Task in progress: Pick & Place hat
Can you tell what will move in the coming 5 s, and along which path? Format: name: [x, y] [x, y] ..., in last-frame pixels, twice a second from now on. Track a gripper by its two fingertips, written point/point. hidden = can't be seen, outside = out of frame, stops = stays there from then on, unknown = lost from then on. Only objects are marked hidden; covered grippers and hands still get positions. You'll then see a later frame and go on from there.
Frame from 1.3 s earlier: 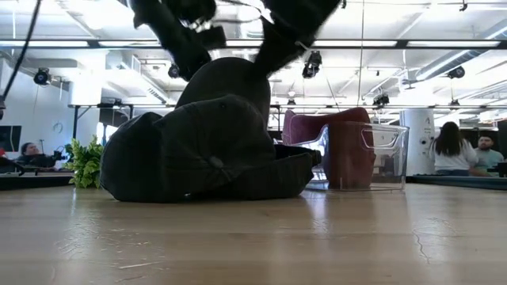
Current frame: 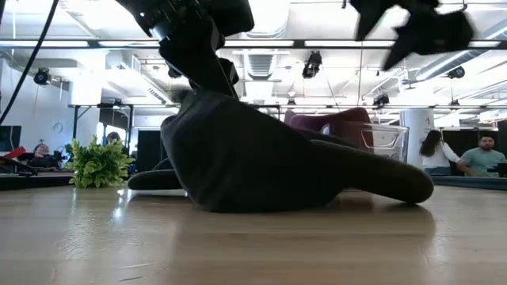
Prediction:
dark green baseball cap: [285, 157] [281, 160] [277, 164] [272, 162] [265, 116] [255, 3] [226, 9] [215, 8] [205, 2] stops
charcoal baseball cap: [226, 170] [229, 168] [231, 166] [234, 164] [236, 168] [238, 173] stops
robot's left gripper: [239, 116]/[230, 102] [191, 155]/[177, 146] [145, 206]/[140, 205] [181, 204]/[182, 198] [158, 78]/[162, 56] [177, 17]/outside [244, 38]/[261, 9] [232, 47]/[249, 24] outside outside outside
robot's right gripper: [361, 44]/[384, 70] [404, 127]/[436, 153] [382, 143]/[407, 173] [358, 152]/[378, 181] [360, 68]/[360, 68] outside outside outside outside outside outside

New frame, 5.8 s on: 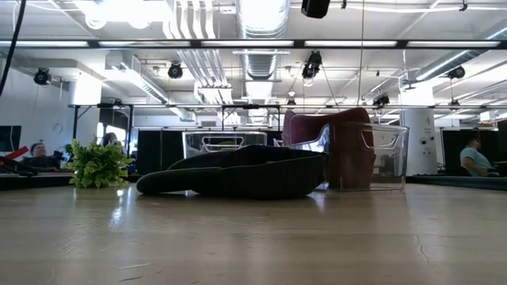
dark green baseball cap: hidden hidden hidden hidden hidden hidden hidden [214, 8] [226, 51] [226, 90] [214, 113]
robot's left gripper: outside outside outside outside outside outside outside outside [142, 4]/outside [131, 25]/[138, 12] [123, 31]/[128, 18]
robot's right gripper: outside outside outside outside outside outside outside outside [280, 45]/[280, 45] [250, 80]/[250, 80] [241, 94]/[241, 94]

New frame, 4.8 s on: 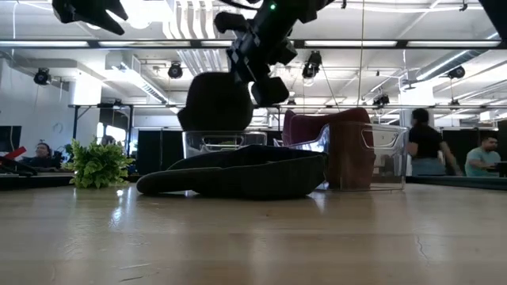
dark green baseball cap: [216, 105] [211, 124] [206, 142] [202, 136] [200, 133] [201, 135] stops
clear plastic bin: [225, 159] [215, 159] [205, 159] stops
robot's left gripper: [124, 30]/[129, 17] [123, 31]/[127, 18] [121, 31]/[125, 18] [115, 42]/[119, 34] [115, 63]/[121, 60] [133, 69]/[142, 67] [128, 102]/[138, 106] [111, 120]/[114, 126] [94, 121]/[93, 127] [92, 129]/[92, 136] [96, 136]/[96, 142]
robot's right gripper: [233, 85]/[234, 85] [244, 98]/[244, 98] [222, 120]/[222, 121] [199, 102]/[206, 110] [170, 92]/[184, 108] [193, 99]/[212, 113] [243, 81]/[258, 93] [262, 89]/[275, 100] [269, 93]/[281, 103] [267, 97]/[280, 107] [267, 99]/[279, 108]

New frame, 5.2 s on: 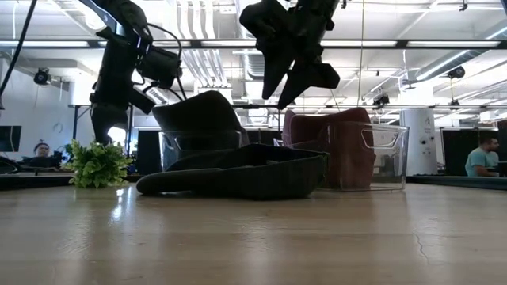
small plant in white pot: [99, 164] [99, 164] [99, 164] [101, 164] [102, 165] [117, 151] [113, 153] [116, 155] [127, 148] stops
robot's left gripper: [98, 136]/[98, 140] [102, 138]/[102, 139] [101, 137]/[101, 141] [93, 139]/[92, 143] [95, 141]/[94, 142] [110, 129]/[110, 129] [96, 132]/[96, 132] [119, 122]/[119, 122] [113, 137]/[113, 137] [107, 135]/[108, 135] [98, 125]/[105, 127]

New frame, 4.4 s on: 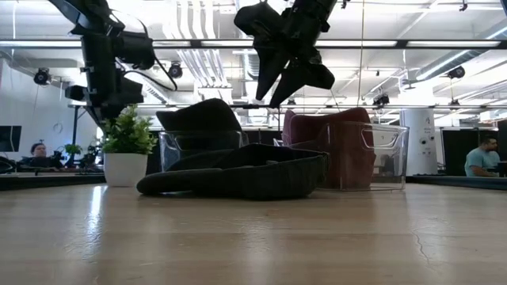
charcoal baseball cap: [238, 173] [238, 173] [238, 173] [238, 173] [238, 173] [238, 173] [241, 172] [237, 141] [223, 84] [215, 58] [207, 32]
robot's left gripper: [108, 135]/[108, 135] [99, 129]/[106, 131] [132, 76]/[133, 70] [131, 76]/[115, 74] [159, 130]/[147, 138] [170, 169]/[159, 180] [193, 181]/[191, 192] [203, 165]/[203, 166] [170, 20]/[170, 20] outside outside
robot's right gripper: [260, 99]/[271, 106] [261, 100]/[271, 107] [261, 100]/[272, 107] [286, 107]/[294, 114] [297, 101]/[304, 108] [300, 98]/[307, 105] [305, 93]/[311, 101] [310, 55]/[313, 64] outside outside outside

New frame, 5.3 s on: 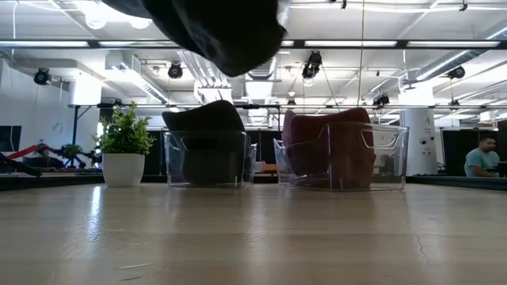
charcoal baseball cap: [202, 16] [191, 23] [181, 30] [63, 136] [151, 28] [131, 115] [134, 125] [140, 112] [128, 131] [113, 150] [113, 153]
robot's left gripper: outside outside outside outside outside [28, 90]/[26, 91] [88, 26]/[87, 26] [63, 38]/[61, 38] [72, 47]/[68, 47] [37, 82]/[33, 82] [41, 85]/[38, 85]
robot's right gripper: outside [167, 36]/[169, 38] outside outside [252, 68]/[255, 72] [269, 103]/[271, 106] [222, 140]/[225, 144] [171, 97]/[173, 100] [126, 186]/[130, 187] [129, 94]/[133, 100] [112, 80]/[127, 103]

